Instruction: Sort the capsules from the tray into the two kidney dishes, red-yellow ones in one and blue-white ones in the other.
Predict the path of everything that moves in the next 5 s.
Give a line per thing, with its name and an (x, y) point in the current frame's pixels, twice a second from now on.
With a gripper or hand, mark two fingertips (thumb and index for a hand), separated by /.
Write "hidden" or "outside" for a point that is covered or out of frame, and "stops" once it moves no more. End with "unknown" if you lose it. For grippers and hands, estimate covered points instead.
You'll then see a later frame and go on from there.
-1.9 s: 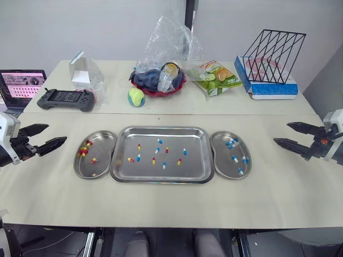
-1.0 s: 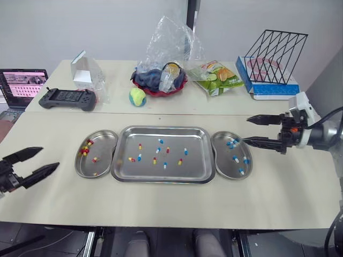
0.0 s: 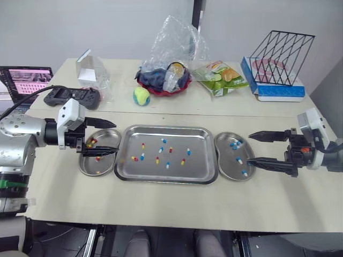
red-yellow capsule: (135, 158) (135, 158) (136, 158) (136, 157) (137, 150) (126, 149) (98, 156) (94, 156) stops
left gripper: (116, 126)/(119, 149) (136, 139)/(133, 158) (135, 151)/(133, 159) (138, 154)/(135, 161) (139, 148)/(136, 152) (127, 147)/(125, 150) (96, 152)/(96, 157) (85, 132)/(89, 148) (49, 131)/(62, 145) (35, 141)/(50, 149) (36, 145)/(52, 152)
right gripper: (248, 136)/(247, 160) (269, 143)/(259, 167) (273, 149)/(262, 170) (275, 144)/(264, 166) (274, 144)/(263, 167) (268, 143)/(259, 166) (252, 140)/(249, 165) (253, 139)/(250, 163) (262, 142)/(257, 161) (273, 140)/(265, 155) (272, 137)/(263, 151)
human hand: outside (6, 125)/(5, 119) (6, 125)/(7, 118) (10, 123)/(7, 116) (6, 124)/(5, 118) (4, 124)/(4, 119) outside outside (4, 132)/(3, 127) (12, 127)/(10, 124) (16, 125)/(13, 121)

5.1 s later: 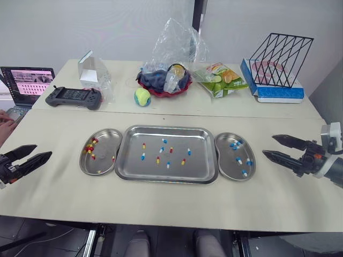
red-yellow capsule: (93, 156) (94, 155) (95, 156) (94, 156) (92, 157) (89, 158) (86, 159) (85, 159) stops
blue-white capsule: (143, 156) (144, 156) (144, 156) (143, 156) (142, 157) (140, 157) (138, 158) (136, 159) (134, 160) (133, 160) (127, 149)
red-yellow capsule: (144, 146) (145, 146) (145, 146) (145, 146) (143, 146) (140, 146) (139, 146) (137, 147) stops
red-yellow capsule: (158, 160) (159, 160) (159, 160) (159, 160) (157, 160) (155, 160) hidden hidden hidden hidden (151, 161)
red-yellow capsule: (171, 150) (172, 150) (172, 150) (172, 150) (170, 150) hidden hidden hidden hidden hidden (165, 150)
left gripper: (37, 145)/(53, 152) (76, 134)/(86, 148) (119, 124)/(125, 143) (112, 133)/(118, 152) (74, 137)/(84, 156) (52, 152)/(67, 171) (49, 161)/(66, 179) (51, 161)/(69, 180) (54, 162)/(72, 180) (54, 162)/(72, 181) (57, 159)/(74, 178)
right gripper: (272, 137)/(262, 151) (262, 141)/(254, 158) (255, 145)/(248, 166) (243, 143)/(236, 167) (217, 135)/(212, 159) (181, 130)/(177, 152) (158, 134)/(155, 153) (147, 143)/(145, 158) (137, 152)/(136, 163) (133, 156)/(133, 163) (126, 147)/(127, 151)
human hand: (16, 124)/(13, 120) (18, 123)/(8, 117) outside (18, 123)/(12, 116) outside (8, 128)/(4, 126) outside outside outside outside outside

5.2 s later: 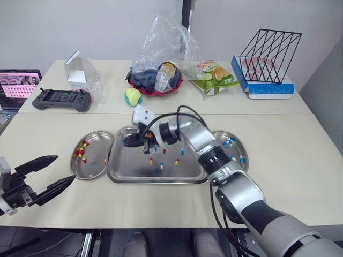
blue-white capsule: (123, 142) (155, 147) (187, 152) (219, 156) (219, 156) (219, 156) (219, 156) (219, 156) (221, 156) stops
red-yellow capsule: (136, 147) (137, 147) (138, 146) (139, 146) (139, 146) (139, 146) (139, 146) (140, 146) (141, 146) (143, 145) (144, 145)
left gripper: (58, 156)/(76, 176) (67, 150)/(82, 169) (76, 144)/(88, 163) (85, 138)/(94, 157) (46, 146)/(62, 158) (45, 144)/(62, 156) (44, 143)/(63, 154) (50, 138)/(70, 149) (88, 126)/(106, 138) (134, 131)/(147, 147) (139, 134)/(148, 152)
right gripper: (122, 140)/(123, 144) (163, 137)/(160, 144) (203, 133)/(197, 145) (243, 130)/(233, 145) (277, 138)/(263, 148) (276, 133)/(263, 144) (276, 129)/(264, 140) (273, 124)/(263, 137) (265, 121)/(259, 137) (268, 123)/(259, 140) (275, 126)/(263, 143)

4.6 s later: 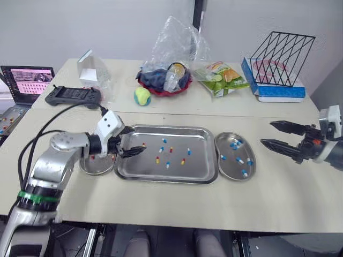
red-yellow capsule: (144, 145) (144, 145) (144, 146) (144, 146) (145, 146) (144, 145) (144, 145) (145, 147) (153, 148) (179, 145) (184, 140)
blue-white capsule: (161, 149) (161, 150) (162, 150) (162, 150) (162, 150) (162, 150) (162, 150) (162, 150) (161, 149) (159, 145) (158, 142)
red-yellow capsule: (158, 160) (158, 160) (158, 160) (158, 160) (159, 160) (158, 160) (158, 160) (158, 160) (160, 159) (166, 156) (166, 156)
red-yellow capsule: (171, 150) (171, 150) (171, 150) (172, 150) (172, 150) (172, 150) (171, 150) (171, 150) (172, 150) (173, 151) (179, 151)
left gripper: (135, 130)/(146, 147) (141, 135)/(148, 153) (144, 139)/(149, 155) (145, 140)/(149, 154) (146, 140)/(149, 153) (145, 141)/(148, 151) (146, 142)/(148, 150) (146, 144)/(148, 149) (147, 146)/(148, 149) (146, 144)/(148, 148) (146, 135)/(149, 149)
right gripper: (270, 123)/(260, 140) (276, 127)/(264, 144) (281, 129)/(267, 146) (282, 128)/(267, 144) (281, 127)/(265, 143) (279, 126)/(263, 143) (278, 127)/(262, 143) (275, 127)/(260, 143) stops

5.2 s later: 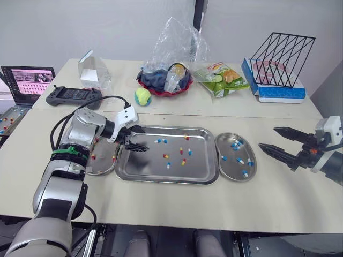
red-yellow capsule: (93, 156) (93, 156) (93, 156) (93, 156) (93, 157) (92, 157) (91, 157) (90, 158) (88, 158) (87, 159) (83, 161)
blue-white capsule: (158, 141) (158, 142) (158, 143) (158, 142) (158, 142) (157, 142) (156, 142) (155, 142) (154, 142) (153, 143) (149, 143)
red-yellow capsule: (166, 156) (165, 156) (165, 156) (166, 156) (166, 156) (165, 156) (164, 156) (163, 156) (162, 156) (161, 157) (158, 157)
left gripper: (145, 132)/(150, 149) (136, 128)/(140, 146) (118, 124)/(124, 141) (88, 122)/(99, 136) (69, 127)/(85, 141) (67, 134)/(83, 149) (64, 141)/(81, 157) (61, 148)/(79, 165) (59, 155)/(78, 172) (57, 161)/(77, 179) (59, 161)/(78, 179)
right gripper: (273, 128)/(258, 144) (273, 129)/(258, 145) (274, 129)/(260, 145) (283, 128)/(267, 143) (280, 127)/(265, 141) (252, 128)/(239, 143) (224, 129)/(213, 144) (196, 130)/(187, 146) (167, 131)/(162, 147) (145, 133)/(142, 149) (148, 139)/(145, 152)

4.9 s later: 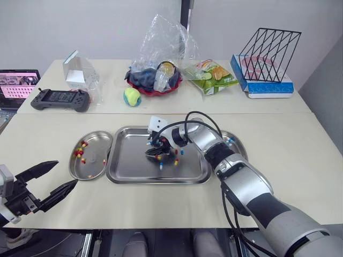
blue-white capsule: (150, 143) (149, 143) (148, 148) (147, 150) (160, 144) (184, 132) (208, 120) (221, 147) (222, 154) (219, 155) (219, 155)
left gripper: (59, 161)/(78, 179) (59, 161)/(78, 179) (59, 159)/(78, 178) (59, 158)/(78, 177) (62, 155)/(81, 172) (66, 149)/(84, 166) (71, 142)/(88, 159) (85, 135)/(98, 152) (62, 135)/(79, 147) (31, 137)/(53, 143) (34, 139)/(55, 146)
right gripper: (148, 139)/(145, 153) (147, 142)/(145, 149) (146, 140)/(145, 147) (146, 144)/(144, 149) (160, 140)/(159, 145) (184, 129)/(182, 133) (208, 118)/(206, 122) (223, 142)/(222, 146) (255, 139)/(246, 145) (290, 128)/(272, 138) (289, 129)/(272, 139)

